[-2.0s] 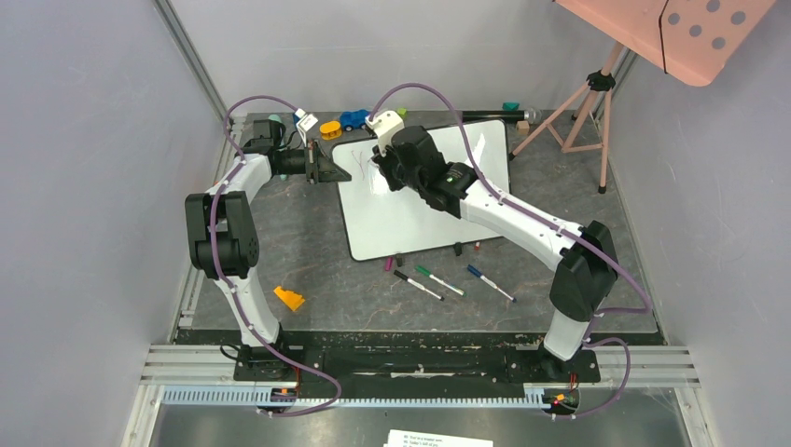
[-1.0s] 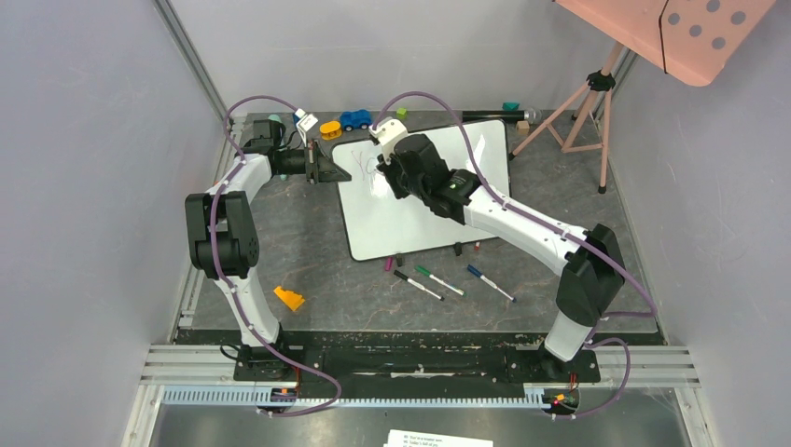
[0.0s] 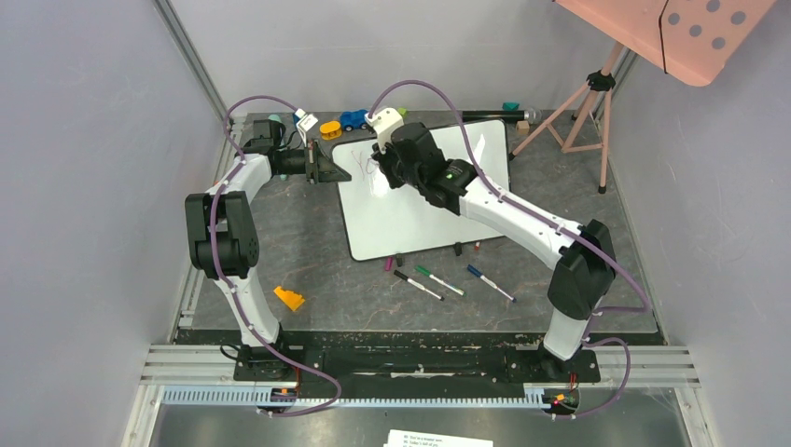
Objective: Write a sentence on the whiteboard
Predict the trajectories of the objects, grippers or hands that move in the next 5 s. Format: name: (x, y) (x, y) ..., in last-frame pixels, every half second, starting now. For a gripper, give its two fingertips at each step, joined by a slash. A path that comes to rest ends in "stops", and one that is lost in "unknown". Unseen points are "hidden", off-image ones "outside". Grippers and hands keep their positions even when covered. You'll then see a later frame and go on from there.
magenta marker: (374, 157) (379, 154) (389, 153) (388, 153) (389, 161) (392, 163) (394, 160) (397, 153) (400, 158) stops
robot's right gripper: (384, 165)/(385, 164) (386, 162)/(387, 161) (396, 160)/(397, 160) (396, 161)/(397, 161) (395, 167)/(396, 166) (398, 172)/(399, 171) (401, 168)/(403, 167) (403, 159)/(404, 159) (404, 169)/(405, 168) (407, 172)/(408, 172) (409, 166)/(410, 166)

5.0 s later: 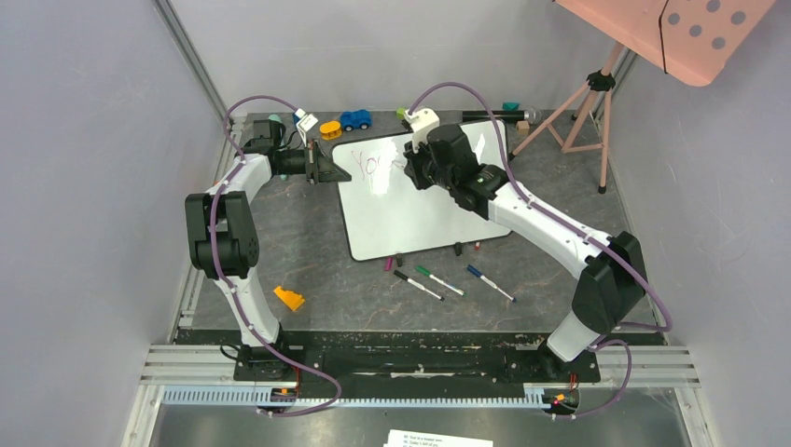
robot's right gripper: (409, 167)/(410, 167) (408, 161)/(409, 160) (408, 151)/(410, 151) (409, 151)/(410, 150) (410, 155)/(411, 155) (420, 155)/(421, 154) (420, 164)/(422, 163) (417, 155)/(418, 155) stops

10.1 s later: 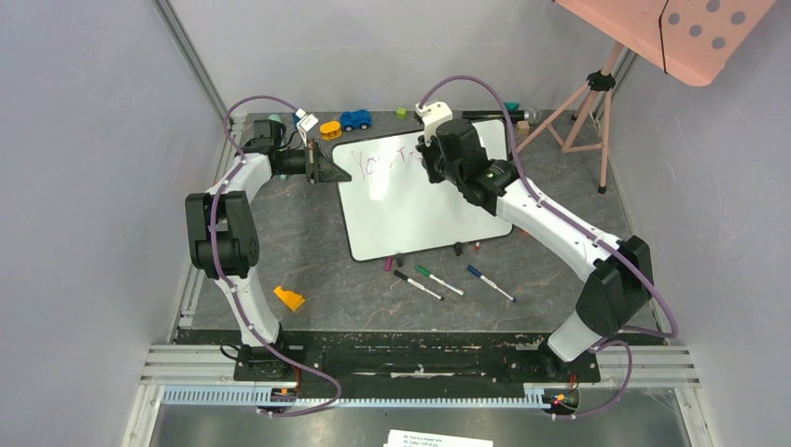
magenta marker: (420, 153) (419, 150) (417, 147) (416, 149) (417, 153) (422, 158) (433, 151) (449, 150) stops
robot's right gripper: (427, 160)/(428, 159) (429, 158)/(431, 157) (427, 154)/(428, 153) (424, 155)/(426, 154) (424, 163)/(425, 162) (431, 168)/(432, 167) (435, 156)/(436, 155) (448, 155)/(450, 154) stops

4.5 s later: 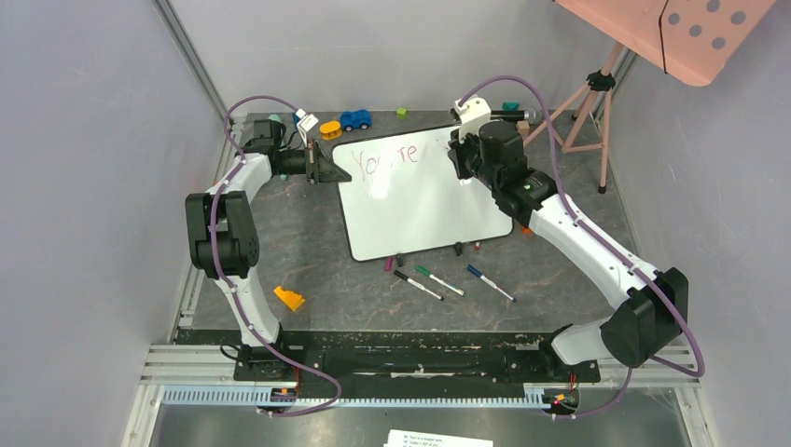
magenta marker: (451, 148) (449, 150) (447, 151) (446, 153) (446, 157) (428, 171) (415, 185) (406, 189) (401, 186) stops
robot's right gripper: (453, 151)/(454, 150) (451, 151)/(452, 151) (449, 153)/(451, 153) (448, 158)/(449, 157) (455, 160)/(456, 159) (430, 183)/(431, 182) (420, 196)/(421, 195) (416, 194)/(417, 193) (412, 191)/(413, 190) (413, 190)/(414, 189) (417, 188)/(418, 187)

